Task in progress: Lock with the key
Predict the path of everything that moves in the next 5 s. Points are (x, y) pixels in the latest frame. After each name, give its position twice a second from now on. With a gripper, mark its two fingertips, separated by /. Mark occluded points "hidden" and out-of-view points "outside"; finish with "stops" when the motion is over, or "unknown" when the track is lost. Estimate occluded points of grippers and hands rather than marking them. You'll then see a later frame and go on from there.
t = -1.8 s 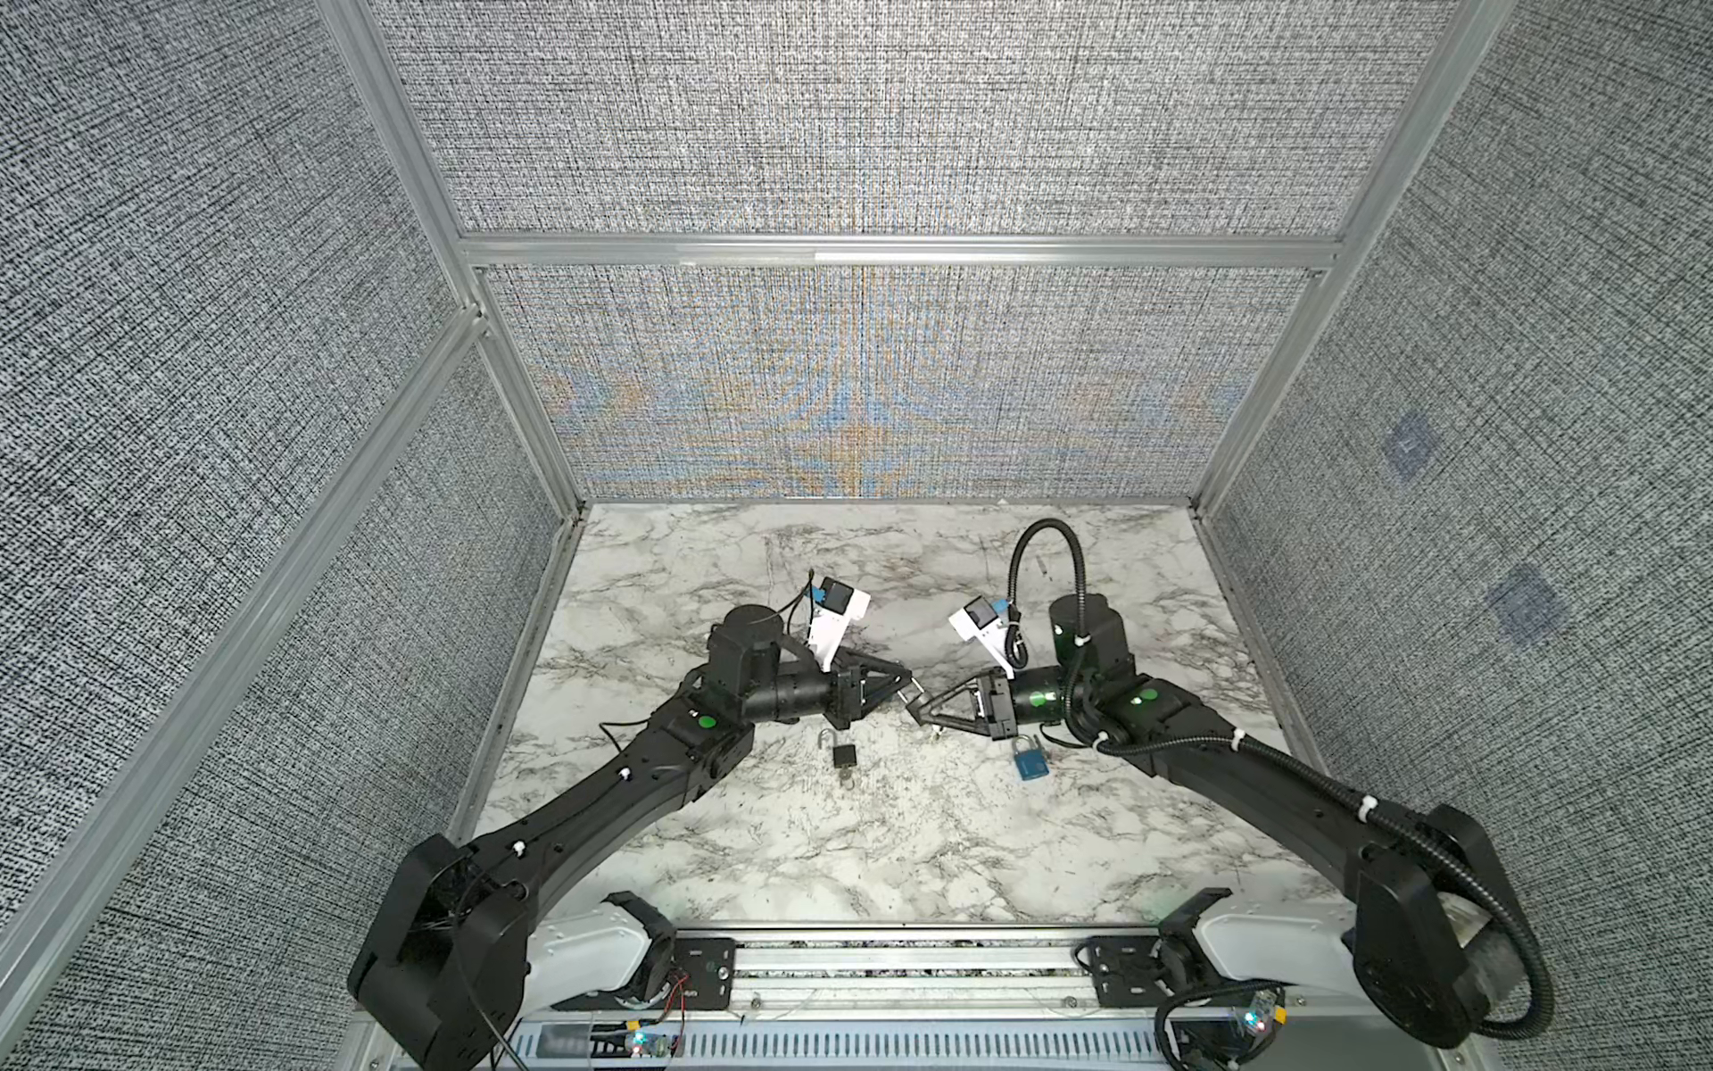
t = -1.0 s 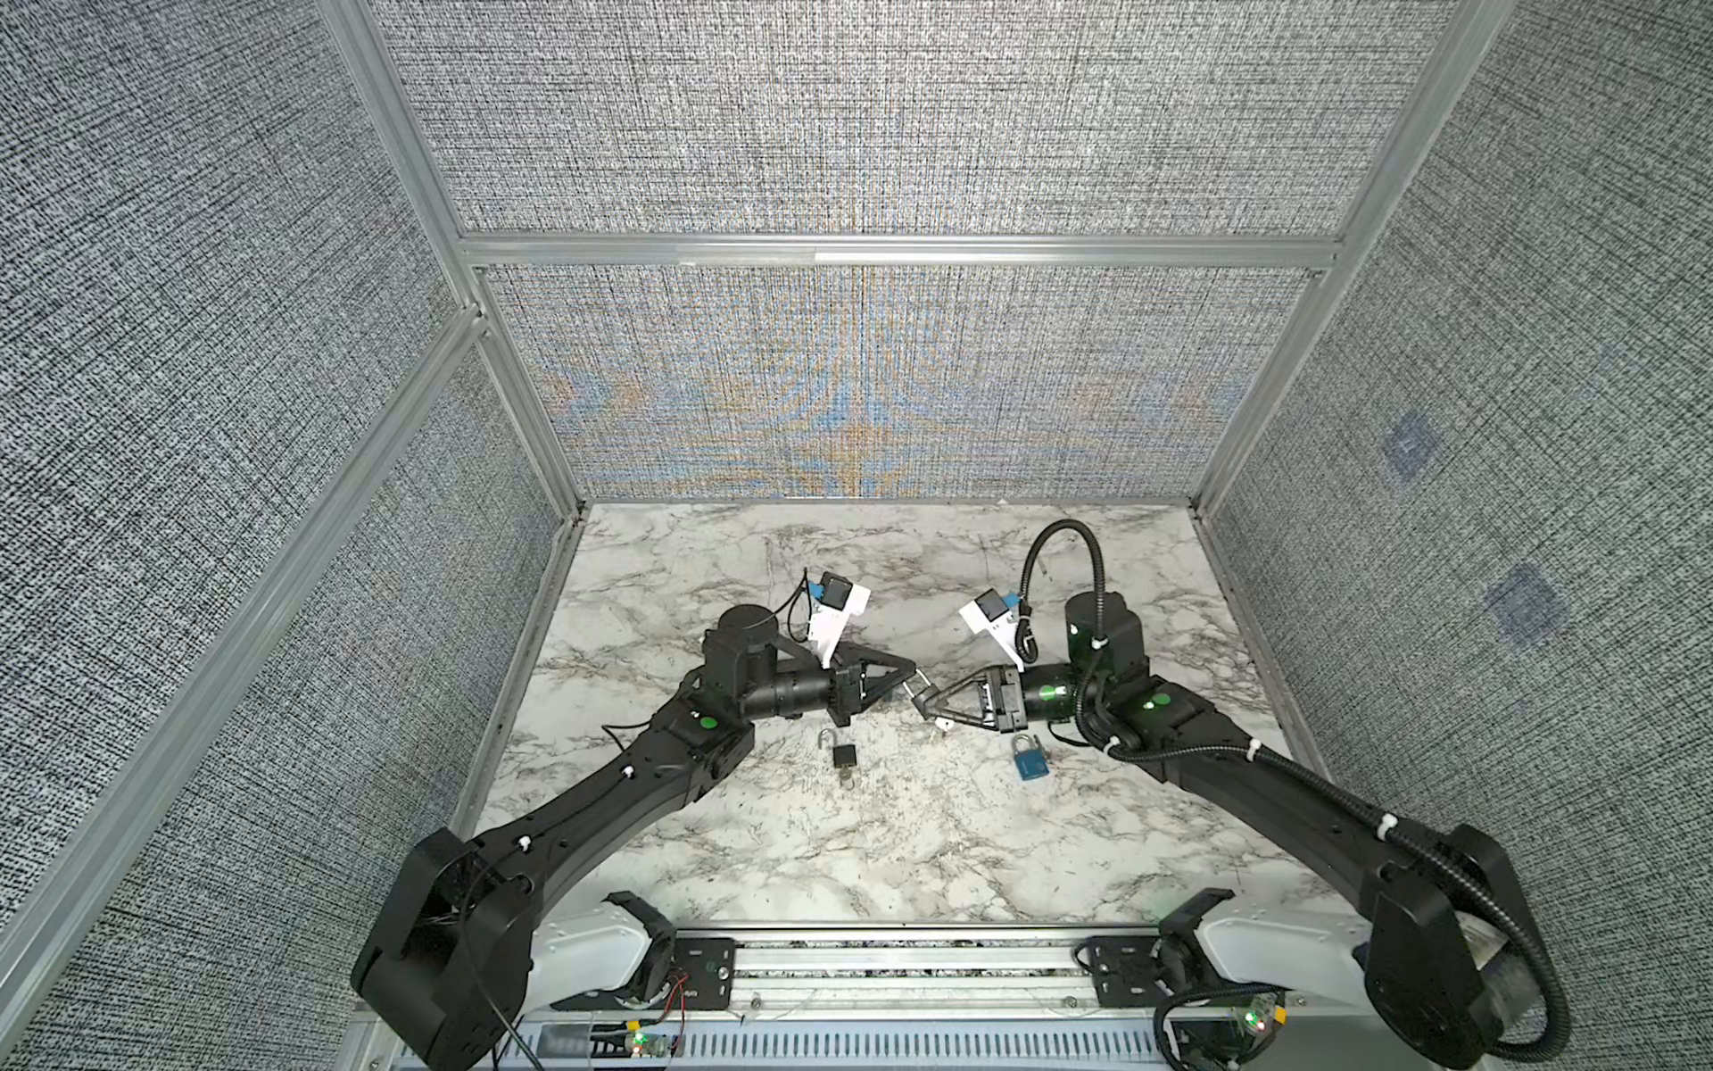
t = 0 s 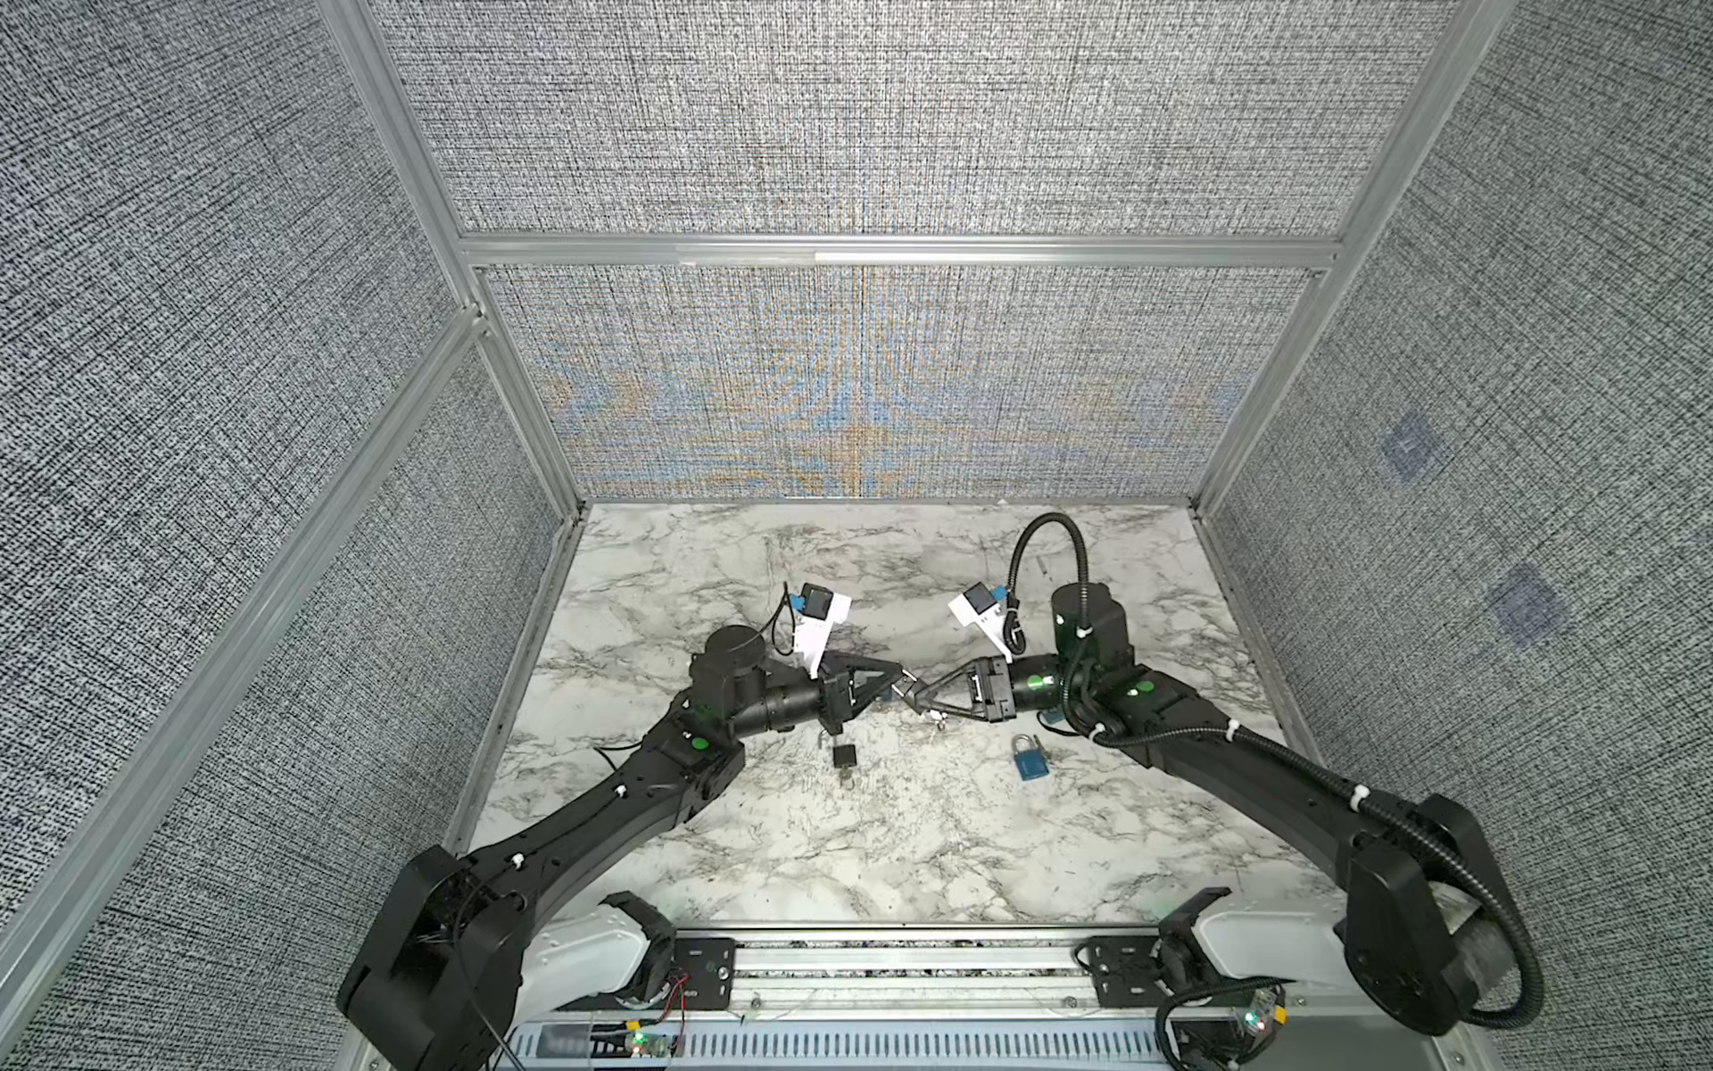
black padlock: (907, 685) (903, 681) (902, 680) (897, 681) (893, 682) (888, 681) (883, 673) (879, 666) (899, 652) (926, 638) (964, 621)
small silver key: (921, 699) (916, 694) (915, 693) (913, 693) (912, 692) (909, 690) (906, 685) (903, 681) (945, 664) (998, 644) (1041, 624)
robot's left gripper: (901, 675)/(902, 676) (895, 672)/(896, 672) (892, 669)/(894, 670) (892, 674)/(895, 676) (887, 681)/(888, 681) (875, 671)/(876, 671) (876, 666)/(877, 666) (868, 660)/(868, 660) (857, 652)/(858, 653) (892, 642)/(892, 642) (958, 607)/(959, 607)
robot's right gripper: (915, 697)/(916, 697) (907, 687)/(907, 688) (907, 687)/(908, 687) (906, 685)/(906, 685) (906, 685)/(909, 682) (912, 688)/(915, 686) (906, 690)/(907, 689) (907, 690)/(907, 689) (934, 678)/(935, 678) (1000, 655)/(1000, 655) (1049, 631)/(1049, 631)

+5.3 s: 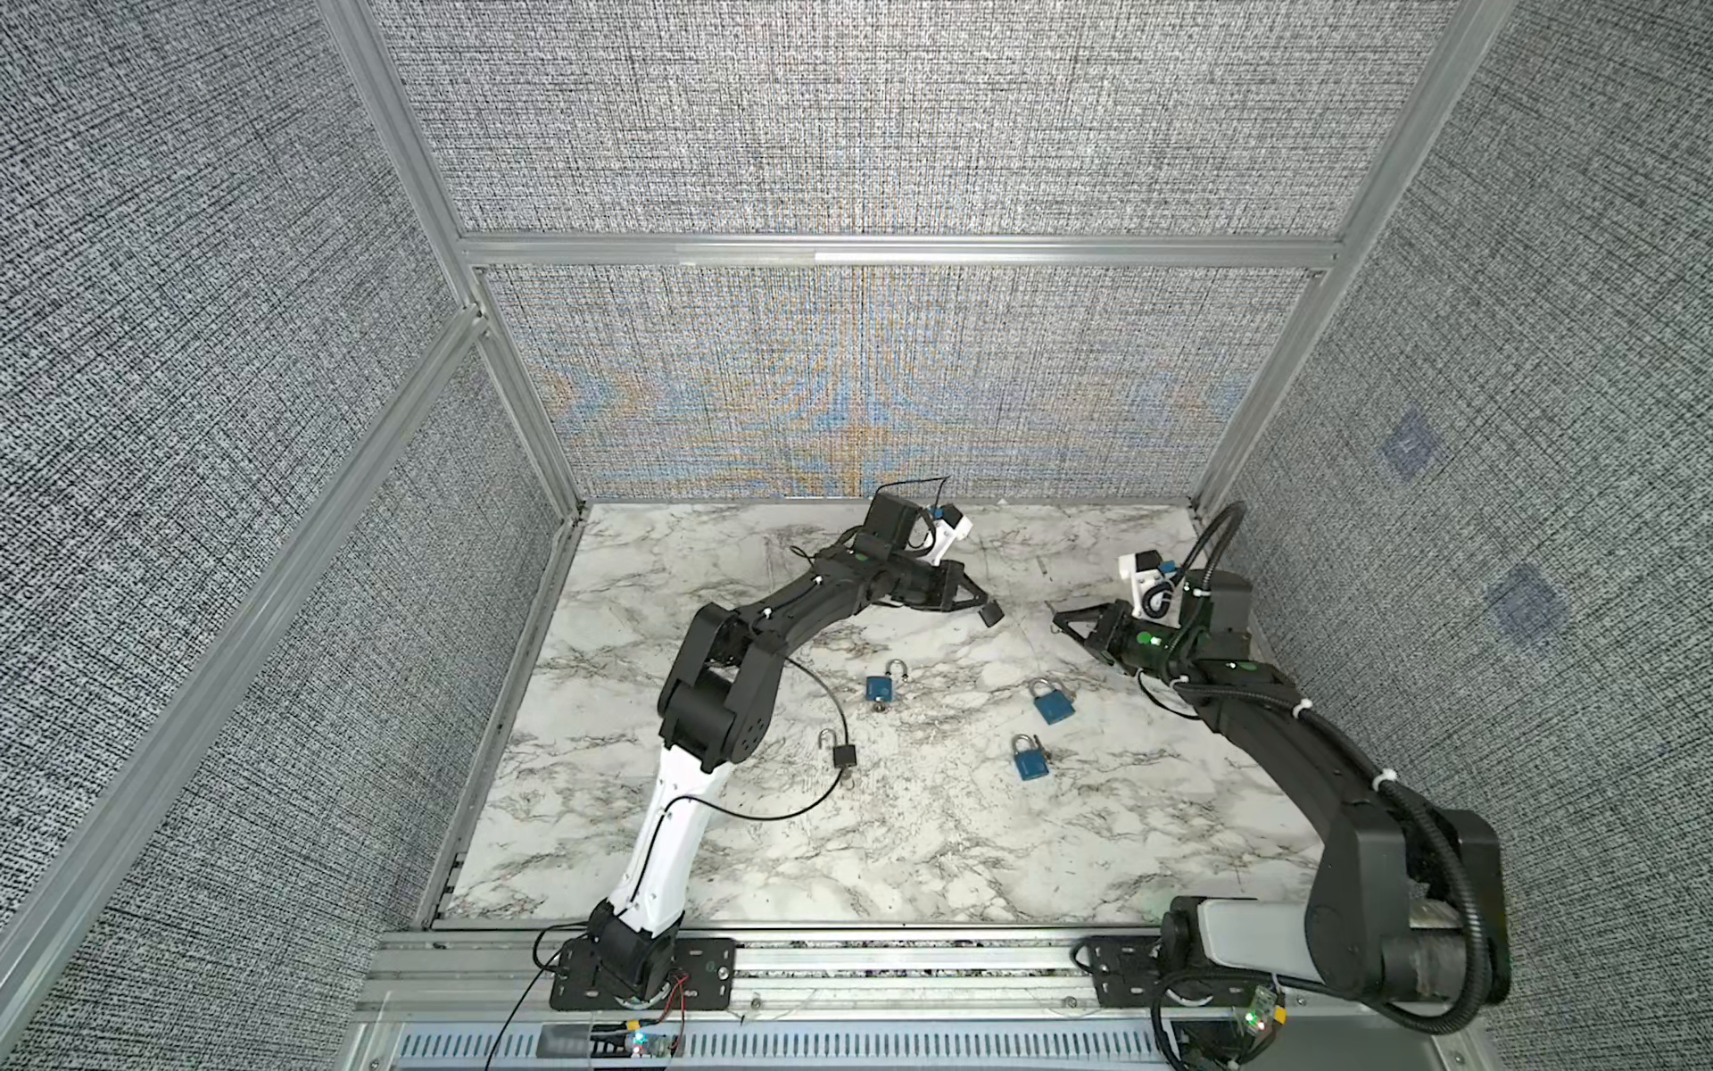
black padlock: (990, 610) (1005, 623) (1004, 635) (1000, 646) (996, 648) (996, 648) (996, 648) (996, 648) (996, 648) hidden hidden
small silver key: (1049, 613) (1044, 603) (1041, 607) (1038, 610) (1035, 608) (1019, 610) (1009, 622) (1006, 632) (1006, 632) hidden hidden
robot's left gripper: (985, 597)/(985, 597) (1000, 609)/(1001, 609) (1000, 627)/(1001, 627) (997, 634)/(1001, 633) (973, 620)/(981, 617) (949, 569)/(956, 567) (921, 551)/(928, 550) (915, 553)/(922, 552) (905, 552)/(912, 551) (821, 595)/(828, 592) (774, 628)/(786, 624)
robot's right gripper: (1056, 618)/(1057, 618) (1052, 609)/(1052, 610) (1049, 613)/(1049, 613) (1046, 616)/(1047, 616) (1043, 606)/(1043, 606) (1019, 608)/(1019, 608) (1013, 628)/(1013, 628) (1009, 635)/(1015, 638) (1010, 626)/(1021, 631) (923, 655)/(945, 656) (860, 673)/(892, 673)

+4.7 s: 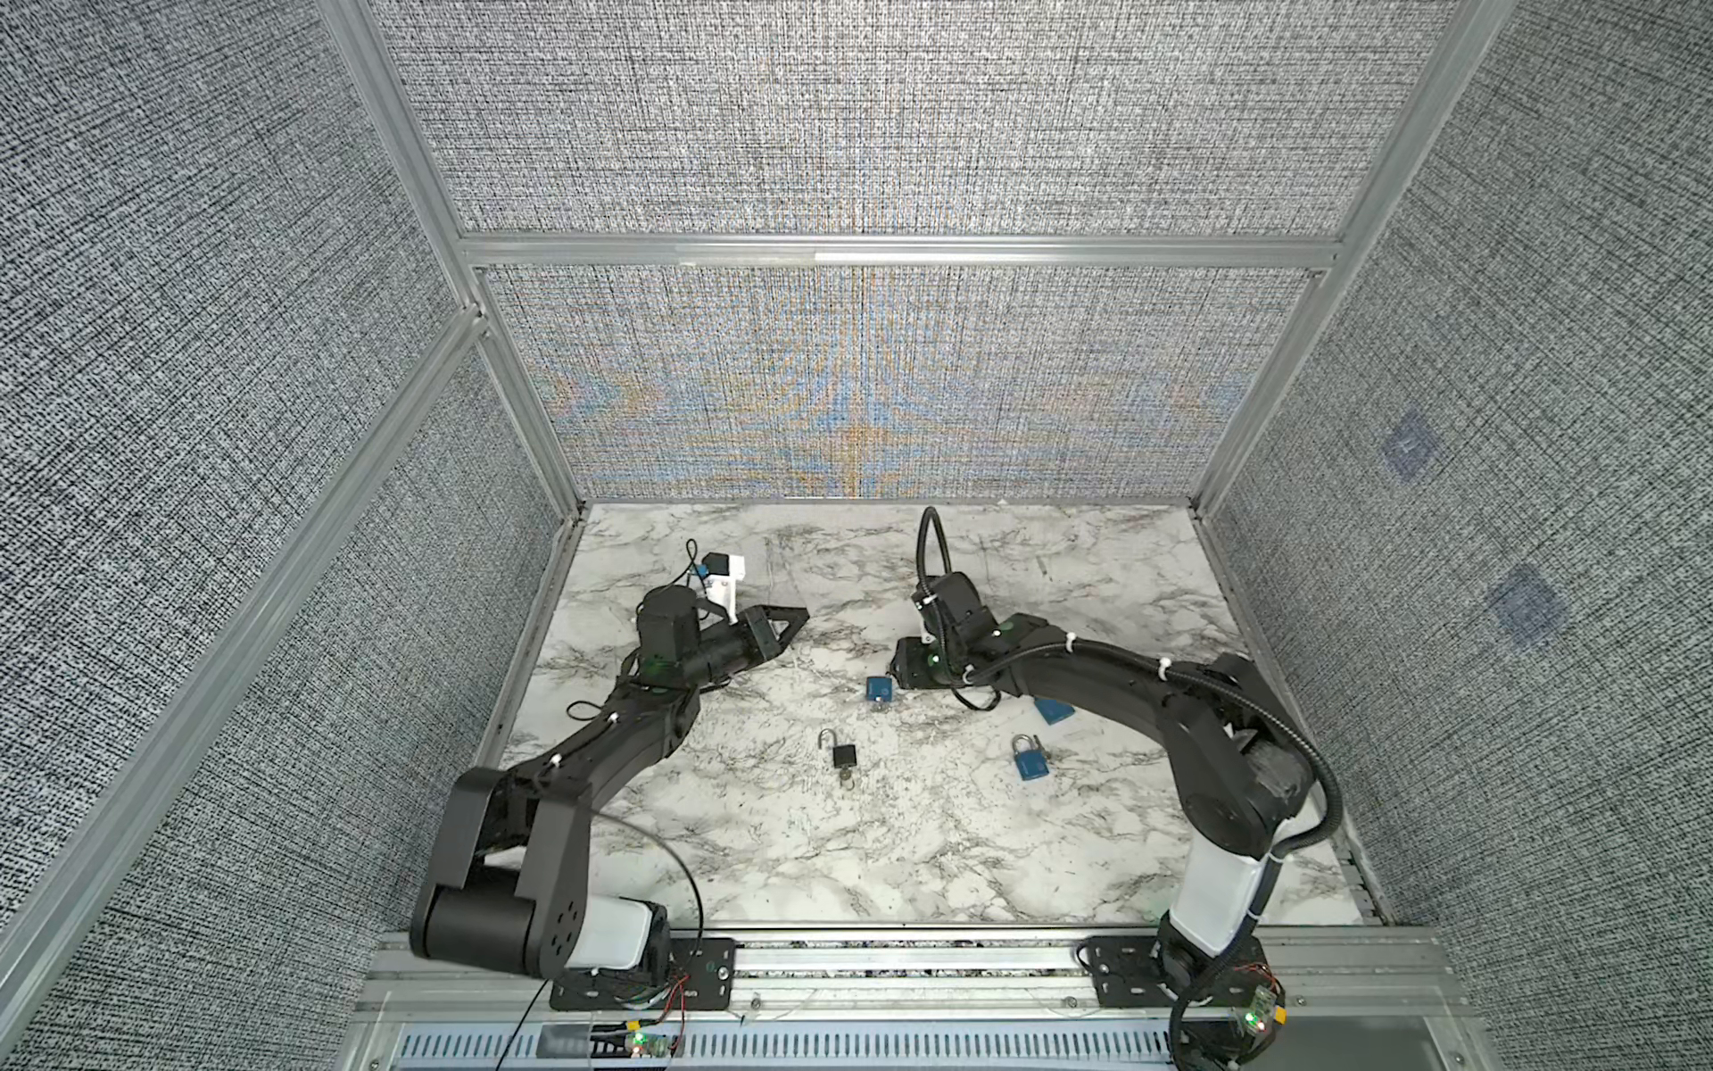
small silver key: (878, 707) (878, 707) (878, 707) (880, 707) (891, 723) (899, 734) hidden hidden hidden hidden hidden
robot's left gripper: (799, 617)/(806, 613) (765, 633)/(778, 630) (761, 632)/(775, 629) (762, 633)/(776, 630) (768, 652)/(783, 647) (819, 678)/(831, 674) (856, 669)/(867, 665) (881, 676)/(892, 672) (887, 680)/(896, 677) (892, 680)/(899, 677) (901, 678)/(902, 678)
robot's right gripper: (894, 667)/(922, 667) (857, 669)/(889, 669) (867, 684)/(895, 684) (873, 683)/(893, 683) (877, 700)/(896, 698) stops

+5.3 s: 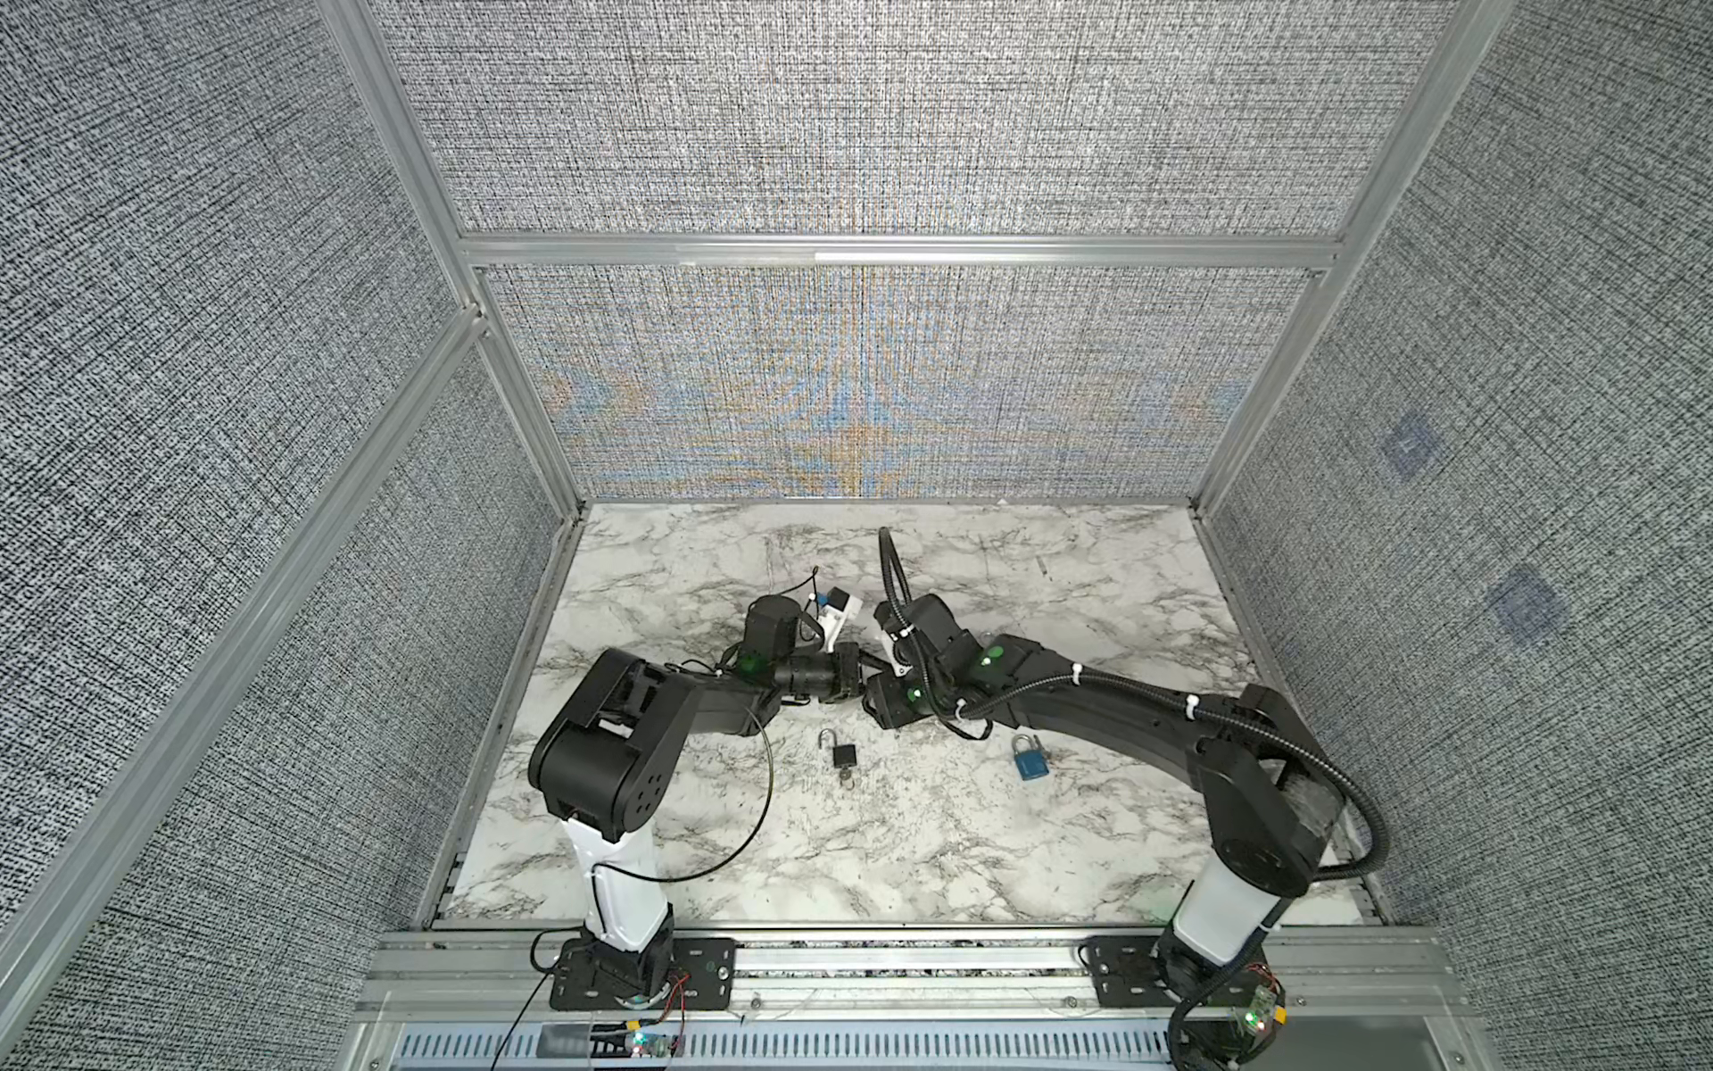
blue padlock: hidden hidden (886, 653) (888, 653) (887, 651) (895, 640) (915, 638) (935, 652) (941, 673) (937, 684) (932, 685)
small silver key: hidden hidden (899, 675) hidden hidden hidden (939, 664) (948, 676) (955, 697) stops
robot's left gripper: (900, 675)/(900, 675) (897, 652)/(897, 651) (883, 626)/(884, 626) (885, 627)/(886, 627) (886, 625)/(886, 625) (886, 621)/(886, 620) (858, 608)/(870, 604) (858, 613)/(873, 615) (867, 607)/(880, 612) (890, 615)/(900, 623) (909, 635)/(916, 642)
robot's right gripper: (867, 701)/(897, 692) (905, 686)/(934, 682) (908, 684)/(930, 678) (886, 660)/(899, 655) (879, 659)/(891, 653) (884, 653)/(887, 652) (919, 639)/(922, 638) (933, 663)/(936, 661) (945, 673)/(946, 672) (938, 689)/(939, 688) (933, 690)/(933, 689)

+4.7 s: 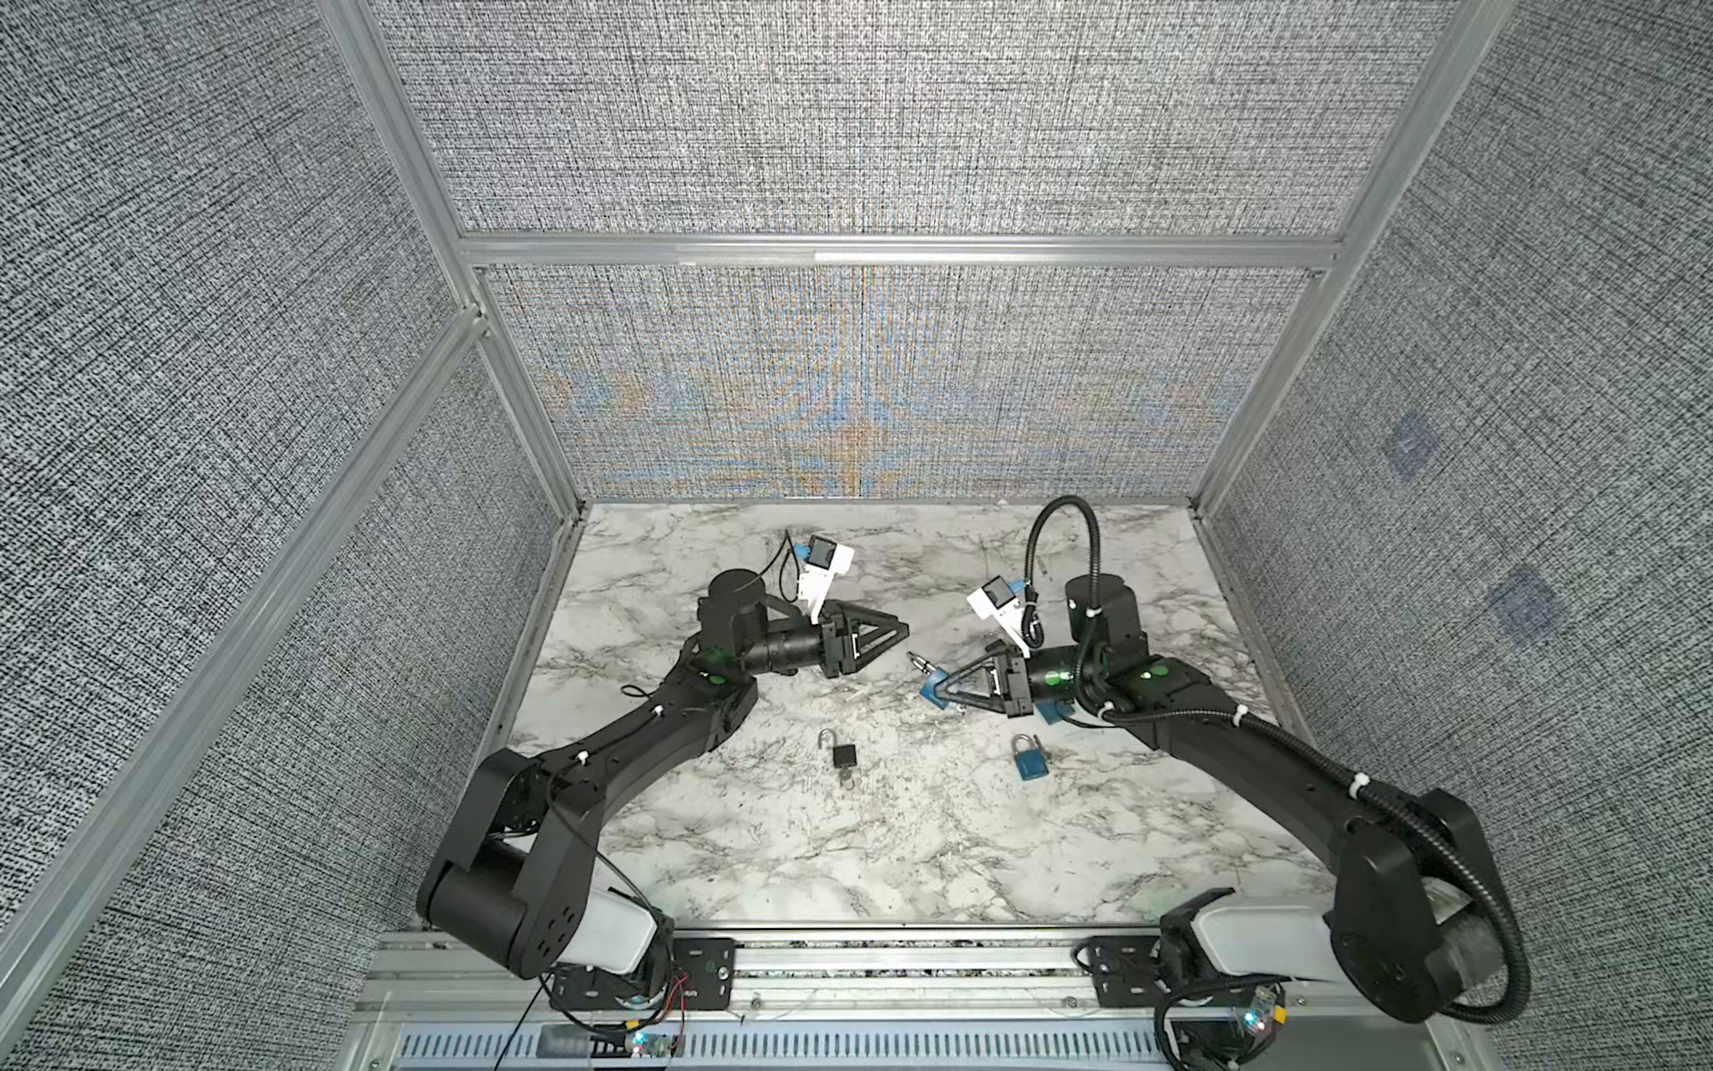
robot's right gripper: (936, 690)/(936, 689) (931, 688)/(932, 688) (931, 685)/(931, 684) (931, 684)/(932, 684) (931, 682)/(931, 681) (930, 682)/(931, 681) (926, 681)/(926, 681) (920, 678)/(920, 678) (917, 675)/(918, 675) stops

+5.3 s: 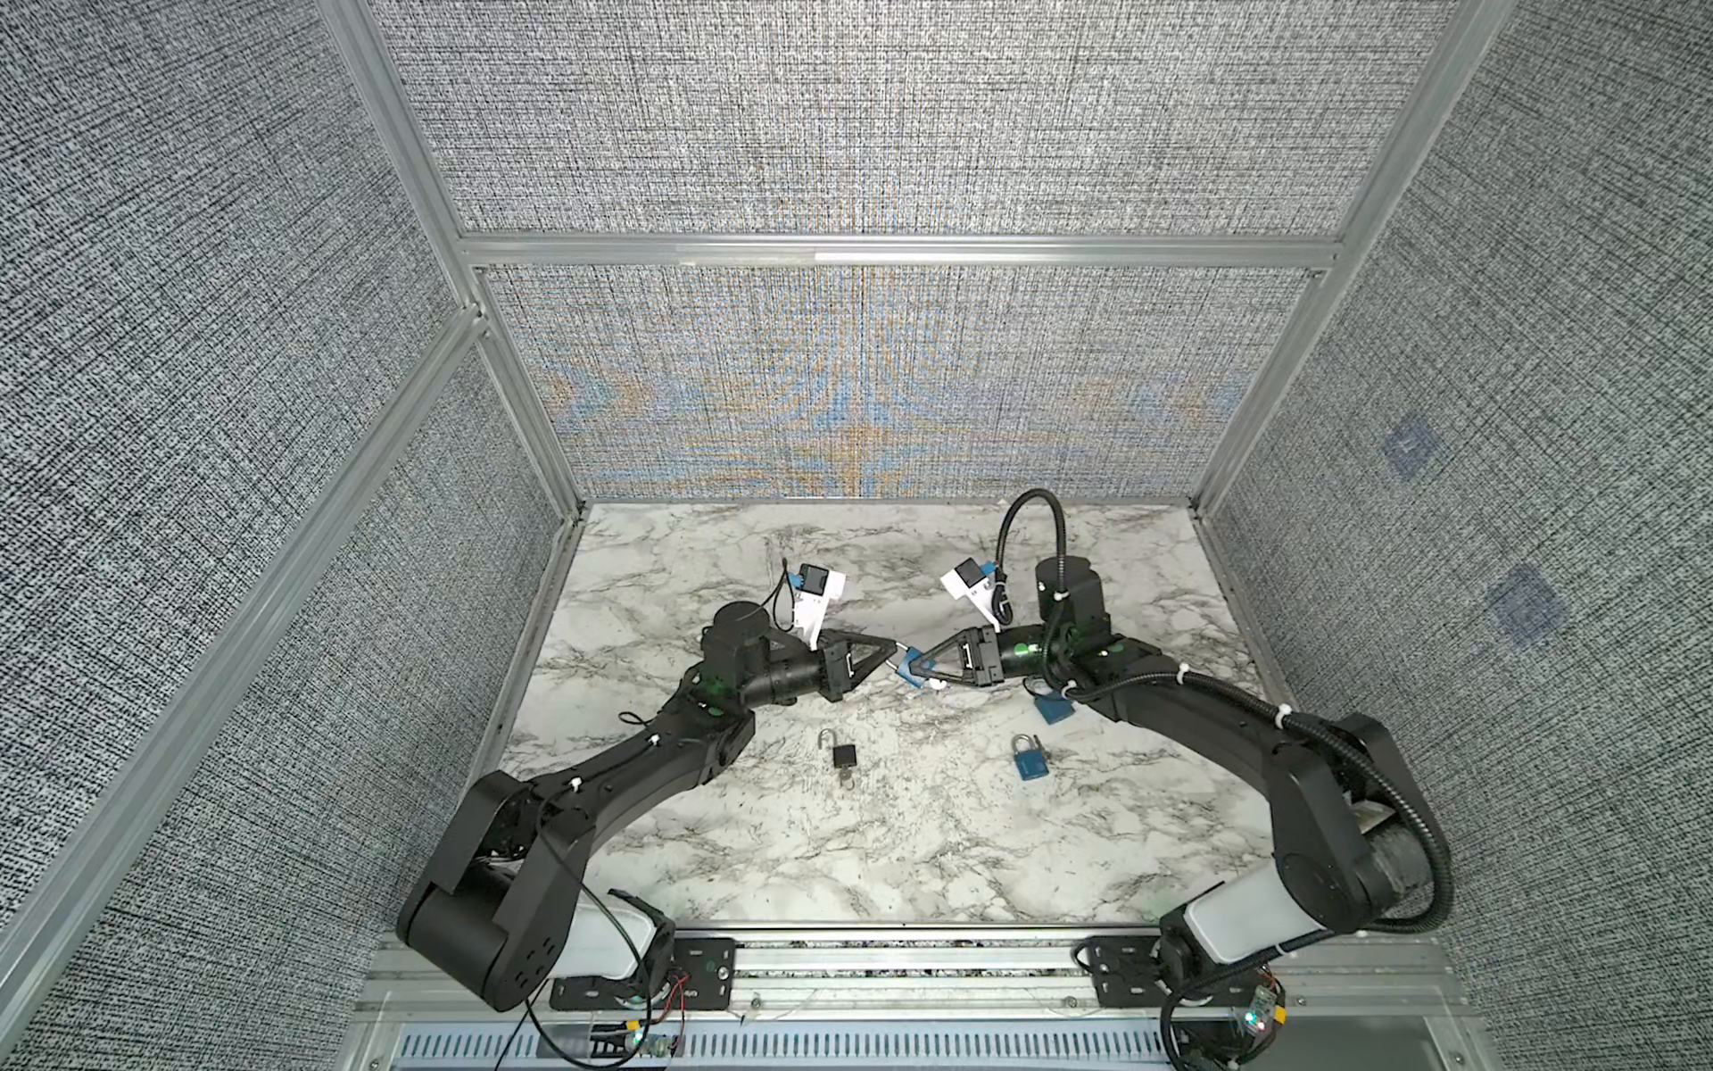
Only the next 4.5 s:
blue padlock: (913, 664) (915, 672) (913, 672) (913, 674) (913, 670) (911, 663) (907, 658) (915, 658) (951, 681) (961, 696)
small silver key: (937, 685) (934, 693) (932, 691) (933, 691) (933, 689) (930, 684) (943, 672) (974, 661) (1009, 659) (1009, 664)
robot's left gripper: (898, 650)/(899, 651) (900, 653)/(904, 655) (902, 656)/(903, 656) (901, 658)/(901, 658) (901, 651)/(901, 651) (898, 646)/(899, 646) (881, 632)/(882, 632) (906, 640)/(906, 640) (947, 661)/(948, 661) (960, 678)/(961, 678)
robot's right gripper: (909, 666)/(910, 666) (913, 673)/(914, 673) (910, 673)/(911, 672) (925, 669)/(927, 669) (927, 679)/(929, 678) (926, 684)/(926, 684) (935, 691)/(935, 691) (984, 670)/(984, 670) (1014, 665)/(1014, 665) (1011, 670)/(1011, 670)

